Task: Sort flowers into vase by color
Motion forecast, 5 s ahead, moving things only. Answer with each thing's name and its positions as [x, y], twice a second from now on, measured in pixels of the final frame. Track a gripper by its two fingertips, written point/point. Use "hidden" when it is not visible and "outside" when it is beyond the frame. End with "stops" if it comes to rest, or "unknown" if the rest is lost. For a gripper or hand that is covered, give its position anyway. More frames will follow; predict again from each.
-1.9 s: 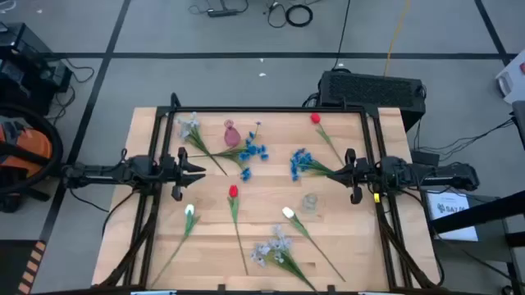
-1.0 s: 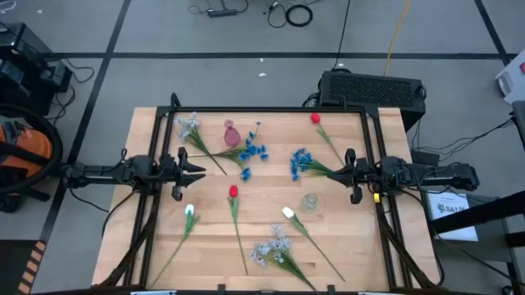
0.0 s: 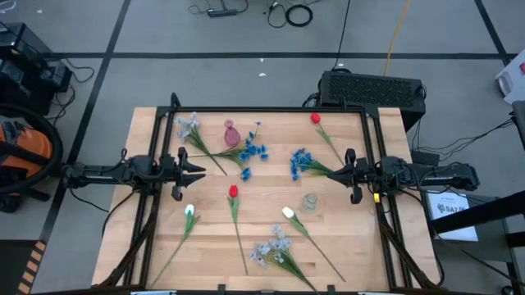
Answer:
robot's left gripper: [206, 171]/[205, 176] [206, 171]/[205, 176] [206, 171]/[205, 176] [195, 149]/[196, 154] [212, 153]/[212, 158] [223, 160]/[223, 166] [224, 160]/[224, 166] [227, 147]/[228, 152] [237, 157]/[239, 160] [232, 146]/[235, 148] [231, 152]/[234, 154]

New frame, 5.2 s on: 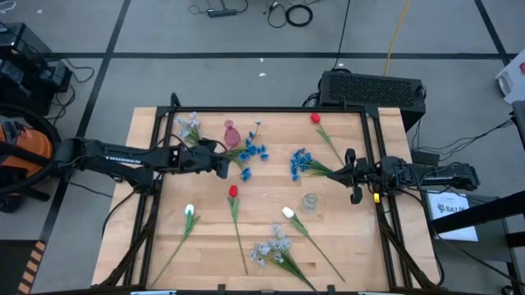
red tulip: [236, 223] [236, 223] [236, 223] [236, 223] [236, 223] [236, 223] [235, 220] [234, 199] [227, 148] [230, 115] [228, 92]
robot's left gripper: [228, 159]/[230, 161] [239, 172]/[242, 173] [238, 192]/[242, 192] [237, 198]/[241, 198] [236, 195]/[243, 195] [227, 198]/[236, 199] [229, 203]/[236, 204] [238, 184]/[238, 184] [228, 131]/[228, 131] [238, 98]/[239, 98] [223, 69]/[223, 69]

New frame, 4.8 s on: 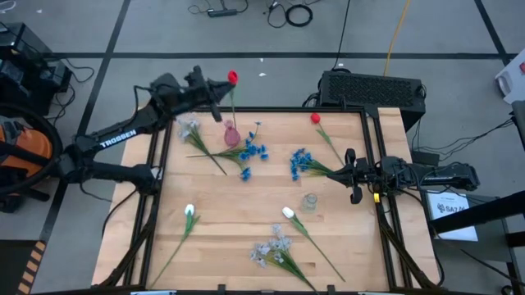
red tulip: [233, 97] [220, 84] [217, 82] [219, 87] [222, 91] [224, 98] [225, 105] [224, 108] [222, 108] [222, 106] [224, 103]
robot's left gripper: [234, 82]/[234, 82] [216, 65]/[217, 65] [213, 71]/[213, 71] [213, 71]/[213, 71] [223, 76]/[223, 76] [222, 90]/[222, 91] [222, 92]/[223, 95] [218, 96]/[221, 101] [213, 107]/[216, 112] [199, 113]/[204, 118] [213, 134]/[216, 138]

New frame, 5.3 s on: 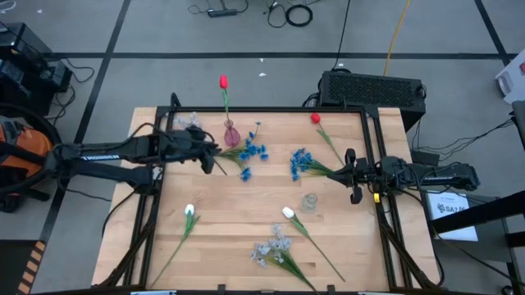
white tulip: [309, 237] [309, 237] [309, 237] [309, 237] [309, 237] [309, 237] [304, 229] [305, 212] [323, 171] [323, 163] [319, 167]
robot's left gripper: [218, 146]/[222, 150] [226, 176]/[230, 179] [225, 195]/[229, 198] [232, 196]/[234, 202] [219, 204]/[219, 210] [213, 201]/[212, 207] [212, 202]/[211, 208] [214, 200]/[213, 206] [218, 192]/[217, 198] [218, 187]/[218, 193] [218, 187]/[218, 193]
robot's right gripper: [327, 176]/[327, 176] [327, 176]/[327, 176] [329, 173]/[329, 173] [328, 179]/[328, 179] [316, 216]/[316, 216] [306, 234]/[309, 232] [302, 238]/[305, 235] [300, 205]/[300, 205] [325, 169]/[325, 169] [322, 160]/[322, 160] [316, 166]/[316, 166]

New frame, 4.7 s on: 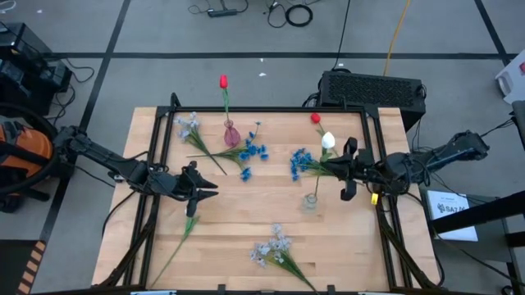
white tulip: [322, 161] [317, 171] [315, 174] [311, 176] [303, 176] stops
robot's left gripper: [218, 187]/[218, 193] [218, 187]/[218, 193] [218, 187]/[218, 193] [217, 186]/[217, 192] [217, 186]/[217, 192] [217, 185]/[218, 190] [222, 191]/[223, 195] [193, 206]/[197, 209] [187, 215]/[192, 218] [188, 222]/[192, 225] [192, 227]/[192, 228]
robot's right gripper: [319, 162]/[319, 162] [315, 171]/[315, 171] [313, 177]/[313, 173] [320, 179]/[321, 169] [340, 175]/[343, 171] [343, 196]/[343, 196] [345, 212]/[345, 212] [347, 214]/[347, 214] [350, 218]/[350, 218] [348, 217]/[348, 217] [346, 215]/[346, 215]

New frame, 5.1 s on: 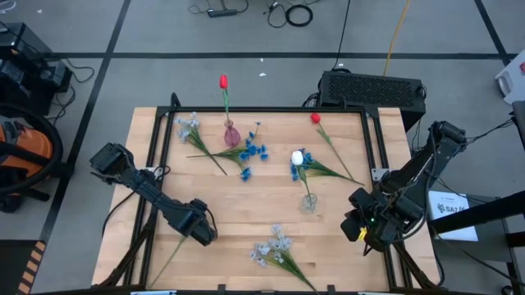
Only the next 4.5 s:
white tulip: [182, 239] [218, 212] [253, 185] [284, 180] [302, 170] [305, 170] [311, 179] [308, 185] [296, 188] [298, 200]
robot's left gripper: [193, 227]/[193, 227] [228, 202]/[228, 202] [258, 188]/[258, 188] [291, 186]/[291, 186] [308, 171]/[308, 171] [309, 167]/[309, 167] [317, 182]/[318, 182] [311, 188]/[314, 196] [274, 187]/[275, 197] [232, 173]/[231, 182]
robot's right gripper: [346, 215]/[346, 215] [346, 215]/[346, 215] [341, 222]/[341, 222] [344, 234]/[344, 234] [347, 242]/[347, 242] [346, 242]/[346, 242] [345, 241]/[345, 241] [345, 241]/[345, 241] [342, 238]/[342, 238] [335, 233]/[335, 233]

